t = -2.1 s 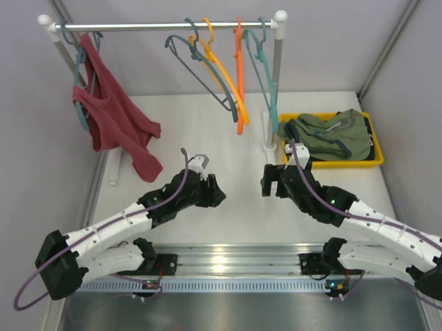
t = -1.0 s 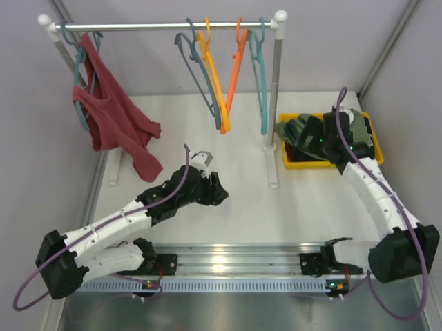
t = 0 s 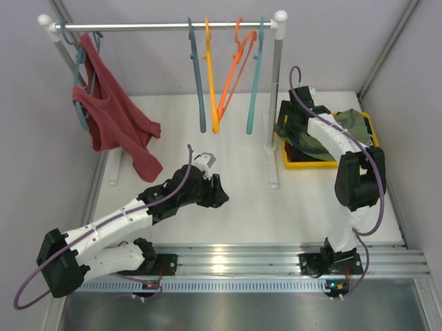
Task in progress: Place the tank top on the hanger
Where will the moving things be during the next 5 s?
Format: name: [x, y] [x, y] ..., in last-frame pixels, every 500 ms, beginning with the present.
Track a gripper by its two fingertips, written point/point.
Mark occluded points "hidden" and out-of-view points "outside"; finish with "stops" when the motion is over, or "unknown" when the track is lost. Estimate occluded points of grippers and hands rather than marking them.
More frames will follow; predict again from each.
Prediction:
green tank top: [327, 136] [326, 136] [325, 135] [322, 125] [322, 110] [315, 152] [313, 150] [310, 148] [308, 141] [303, 129] [287, 150]
blue-gray plastic hanger: [197, 74] [196, 74] [194, 73] [192, 73] [190, 72] stops
robot's left gripper: [218, 196]/[228, 198] [217, 197]/[227, 199] [217, 197]/[227, 199] [217, 197]/[227, 199] [223, 190]/[233, 192] [257, 184]/[267, 187] [276, 192]/[283, 195] [287, 193]/[294, 196] [291, 188]/[291, 188] [265, 105]/[265, 105] [240, 70]/[240, 70]
robot's right gripper: [282, 127]/[303, 131] [290, 133]/[294, 134] [301, 121]/[301, 121] [323, 84]/[323, 85] [364, 54]/[364, 54] [343, 102]/[344, 102] [340, 105]/[340, 105] [336, 105]/[336, 105] [336, 104]/[336, 104] [381, 58]/[382, 58] [401, 36]/[401, 36]

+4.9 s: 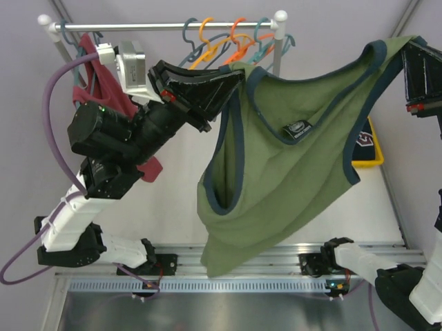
green tank top: [287, 152] [287, 141] [255, 138] [254, 177] [247, 188] stops
robot's left gripper: [242, 69]/[242, 69] [232, 69]/[232, 69] [224, 81]/[224, 81] [227, 163]/[227, 163] [223, 198]/[223, 198] [221, 189]/[223, 188] [211, 190]/[218, 190] [207, 169]/[213, 172] [170, 74]/[184, 78] [168, 48]/[184, 49] [171, 58]/[185, 61]
robot's right gripper: [405, 37]/[406, 37] [366, 37]/[367, 37] [329, 91]/[329, 91] [306, 145]/[306, 145] [282, 188]/[282, 188] [277, 196]/[277, 196] [278, 197]/[278, 197] [278, 198]/[278, 198] [278, 199]/[278, 199] stops

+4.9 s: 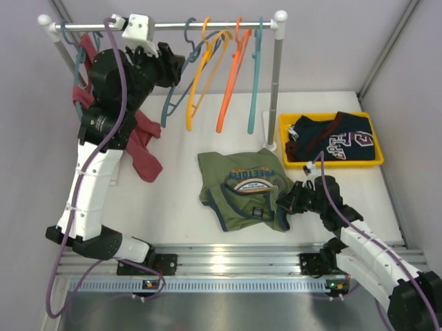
blue-gray plastic hanger: [189, 71] [191, 72] [190, 72] [188, 71] [183, 67] [178, 65] [167, 78] [169, 122] [183, 162] [204, 186] [222, 206]
robot's left gripper: [167, 54]/[182, 57] [175, 68]/[188, 71] [177, 73]/[189, 77] [182, 80]/[186, 82] [179, 77]/[181, 77] [173, 76]/[176, 76] [164, 87]/[167, 87] [162, 130]/[164, 130] [176, 174]/[178, 174] [191, 194]/[192, 195] [205, 204]/[206, 205]
robot's right gripper: [277, 201]/[277, 201] [277, 201]/[277, 201] [277, 202]/[277, 202] [277, 203]/[277, 203] [277, 203]/[277, 203] [277, 204]/[277, 204] [277, 205]/[277, 205] [277, 206]/[277, 206] [275, 200]/[275, 200] [275, 186]/[275, 186] [289, 185]/[291, 185]

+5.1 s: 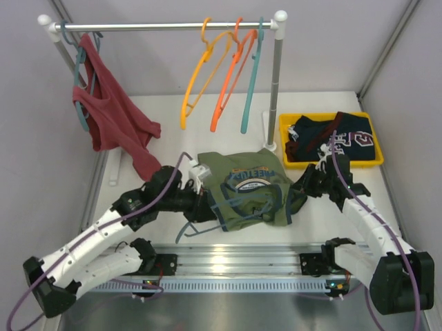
blue-gray plastic hanger: [227, 211] [230, 208] [231, 206] [231, 206] [236, 205] [242, 202] [254, 195] [263, 192] stops
robot's left gripper: [215, 215]/[216, 216] [219, 211]/[221, 212] [220, 209]/[221, 210] [221, 209]/[222, 210] [224, 211]/[225, 212] [229, 209]/[230, 210] [244, 204]/[245, 205] [252, 202]/[253, 203] stops
robot's right gripper: [292, 187]/[294, 188] [287, 189]/[293, 190] [281, 202]/[287, 202] [283, 210]/[288, 210] [285, 199]/[285, 200] [284, 190]/[284, 191] [282, 189]/[282, 189] [279, 187]/[281, 187] [276, 186]/[284, 185] [267, 181]/[274, 180] [269, 181]/[270, 181]

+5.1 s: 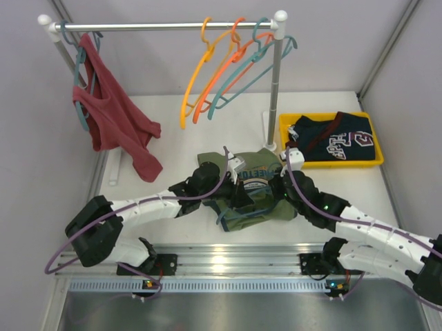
robot's left gripper: [253, 201]/[254, 202] [243, 191]/[248, 194] [234, 191]/[242, 195] [224, 184]/[236, 188] [220, 186]/[233, 187] [223, 194]/[225, 194] [221, 195]/[221, 195] [215, 204]/[215, 204] [220, 196]/[220, 196] [229, 181]/[229, 181] [227, 178]/[236, 182]
robot's right gripper: [270, 181]/[270, 180] [269, 180]/[269, 180] [267, 179]/[267, 179] [272, 183]/[273, 183] [274, 184]/[275, 184] [275, 184]/[276, 184] [280, 180]/[281, 180] [282, 178]/[282, 178] [279, 179]/[280, 179] [265, 174]/[265, 174] [262, 174]/[262, 174]

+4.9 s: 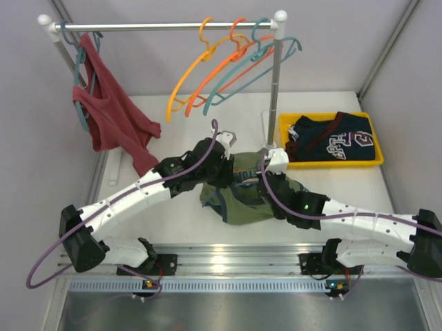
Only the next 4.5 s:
green tank top: [249, 187] [250, 187] [251, 187] [251, 186] [251, 185] [247, 182] [240, 178] [232, 171] [225, 173] [206, 157]
blue-gray plastic hanger: [260, 186] [261, 187] [262, 187] [262, 186] [261, 185] [250, 179] [233, 170] [215, 161] [199, 159] [171, 131]
robot's left gripper: [229, 179]/[234, 180] [224, 181]/[234, 187] [227, 186]/[235, 196] [231, 193]/[238, 203] [236, 203]/[238, 205] [234, 207]/[235, 209] [218, 197]/[219, 198] [202, 188]/[204, 189] [189, 187]/[191, 187] [167, 157]/[169, 157]
robot's right gripper: [261, 174]/[262, 174] [267, 174]/[268, 174] [268, 176]/[269, 176] [268, 174]/[268, 174] [265, 170]/[266, 170] [254, 172]/[263, 170] [243, 165]/[270, 158] [247, 158]/[276, 152] stops

